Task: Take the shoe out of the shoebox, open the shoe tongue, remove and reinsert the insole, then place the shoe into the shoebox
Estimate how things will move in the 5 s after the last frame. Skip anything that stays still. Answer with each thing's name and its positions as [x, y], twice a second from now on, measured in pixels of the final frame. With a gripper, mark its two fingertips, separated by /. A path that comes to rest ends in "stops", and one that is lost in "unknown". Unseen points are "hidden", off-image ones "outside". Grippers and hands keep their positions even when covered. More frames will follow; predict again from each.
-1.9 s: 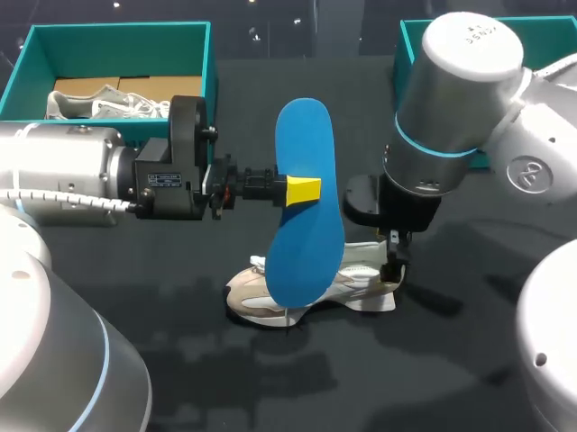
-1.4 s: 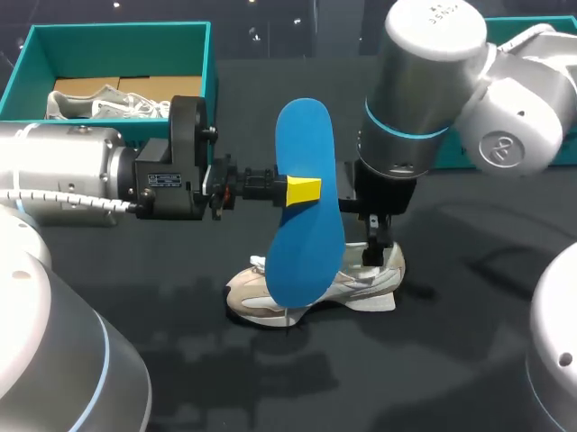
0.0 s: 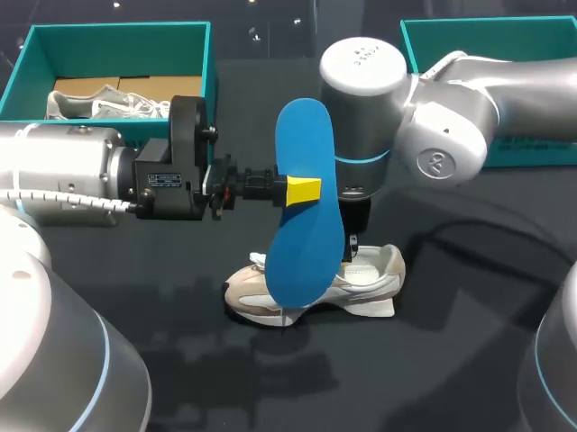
white and beige sneaker: [316, 285] [315, 275] [316, 266] [320, 261] [325, 257] [326, 256] [325, 261] [323, 266] stops
blue and black insole: [306, 205] [306, 205] [306, 205] [306, 205] [306, 205] [306, 205] [306, 205] [306, 205] [306, 205] [306, 204] [304, 177]
robot's left gripper: [319, 188]/[320, 189] [319, 188]/[320, 189] [319, 188]/[320, 189] [319, 188]/[320, 189] [319, 188]/[320, 189] [319, 188]/[320, 189] [319, 188]/[320, 189] [319, 188]/[320, 189] [319, 188]/[320, 189] [319, 188]/[320, 189] [318, 168]/[318, 171]
robot's right gripper: [338, 267]/[338, 266] [342, 260]/[342, 259] [345, 262]/[346, 260] [344, 263]/[345, 262] [347, 269]/[350, 269] [350, 274]/[352, 273] [347, 276]/[349, 276] [341, 280]/[343, 280] [327, 272]/[364, 274] [344, 258]/[388, 260] [361, 221]/[395, 233]

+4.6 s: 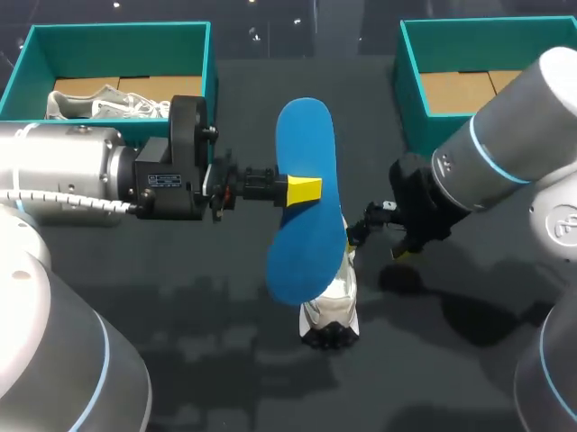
blue and black insole: [307, 203] [304, 171] [305, 158] [308, 159] [311, 160] [313, 166] [316, 173] [320, 177] [321, 179] [321, 181] [322, 185]
robot's left gripper: [320, 187]/[320, 189] [315, 166]/[316, 169] [322, 162]/[322, 165] [322, 183]/[321, 187] [324, 179]/[324, 182] [324, 197]/[324, 198] [329, 195]/[328, 197] [334, 200]/[334, 202] [334, 201]/[334, 203] [334, 203]/[333, 205] [317, 184]/[314, 202]
robot's right gripper: [346, 252]/[388, 257] [365, 212]/[396, 226] [377, 201]/[396, 218] [371, 174]/[381, 197] [371, 163]/[377, 188] [368, 154]/[372, 185] [350, 149]/[355, 179] [330, 158]/[333, 187] [320, 175]/[321, 186] [315, 180]/[315, 182] [315, 183]/[315, 185]

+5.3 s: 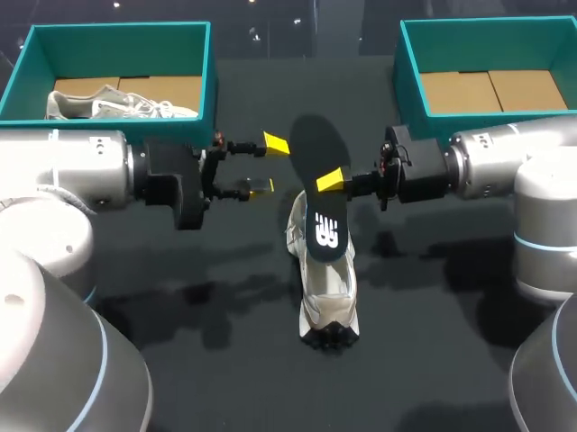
robot's left gripper: [286, 153]/[273, 186] [268, 154]/[250, 182] [276, 115]/[246, 148] [290, 100]/[248, 129] [305, 69]/[260, 102] [341, 60]/[288, 88] [367, 68]/[310, 86] [376, 80]/[317, 91] [382, 80]/[324, 91] [366, 72]/[309, 91] [334, 88]/[281, 112]

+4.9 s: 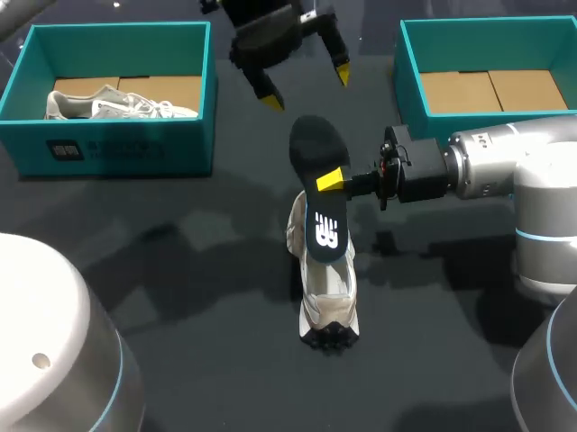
blue and black insole: [322, 187] [322, 187] [322, 187] [322, 187] [321, 187] [315, 187] [309, 188] [307, 190] [306, 192] [305, 193] [289, 195]
robot's left gripper: [339, 84]/[285, 107] [319, 94]/[274, 125] [299, 90]/[268, 129] [286, 100]/[263, 142] [268, 121]/[251, 161] [282, 142]/[269, 180] [296, 159]/[290, 180] [306, 164]/[303, 180] [313, 171]/[312, 180] [317, 175]/[317, 177] [305, 176]/[305, 178]
robot's right gripper: [316, 188]/[316, 190] [316, 188]/[316, 190] [316, 188]/[316, 190] [316, 188]/[316, 190] [316, 188]/[316, 190] [309, 187]/[309, 189] [302, 187]/[302, 189] [298, 187]/[298, 189] [297, 188]/[297, 190] [300, 189]/[300, 192] [335, 187]/[334, 206]

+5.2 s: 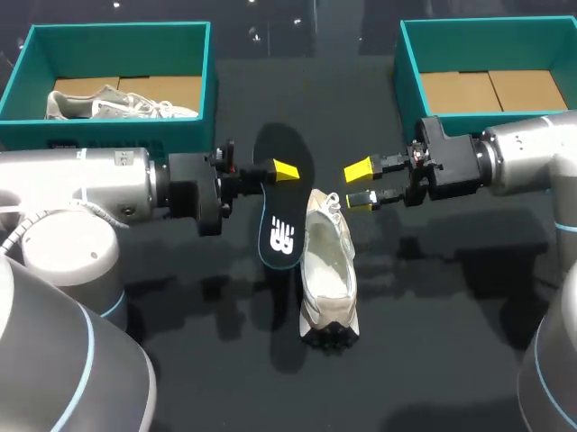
blue and black insole: [283, 196] [281, 201] [272, 203] [282, 226] [283, 246] [280, 261] [282, 273] [292, 277] [300, 278] [307, 278] [307, 278]
robot's left gripper: [297, 177]/[297, 180] [298, 185]/[297, 187] [287, 187]/[287, 190] [300, 216]/[299, 219] [297, 241]/[296, 244] [297, 263]/[296, 267] [297, 273]/[296, 277] [304, 285]/[304, 288] [320, 284]/[319, 287] stops
robot's right gripper: [344, 179]/[345, 202] [351, 194]/[358, 203] [369, 210]/[372, 201] [387, 242]/[386, 217] [401, 267]/[394, 231] [397, 282]/[389, 241] [398, 298]/[391, 254] [390, 300]/[385, 256] [373, 303]/[371, 260] [365, 307]/[363, 265] [363, 307]/[362, 265]

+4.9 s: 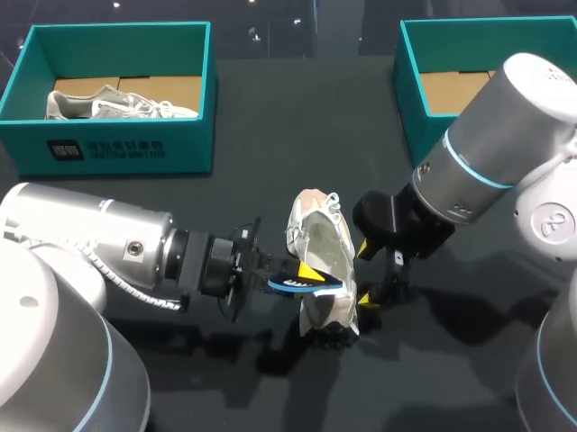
blue and black insole: [306, 278] [312, 278] [317, 279] [320, 276] [324, 273] [328, 271] [330, 269] [330, 266] [327, 265] [326, 269] [325, 271]
robot's left gripper: [322, 285]/[321, 288] [328, 288]/[327, 292] [336, 287]/[335, 290] [338, 284]/[337, 288] [342, 278]/[342, 282] [346, 275]/[346, 278] [349, 275]/[349, 278] [348, 270]/[348, 273] [340, 268]/[340, 272] [340, 273]/[340, 276] [339, 273]/[339, 276]

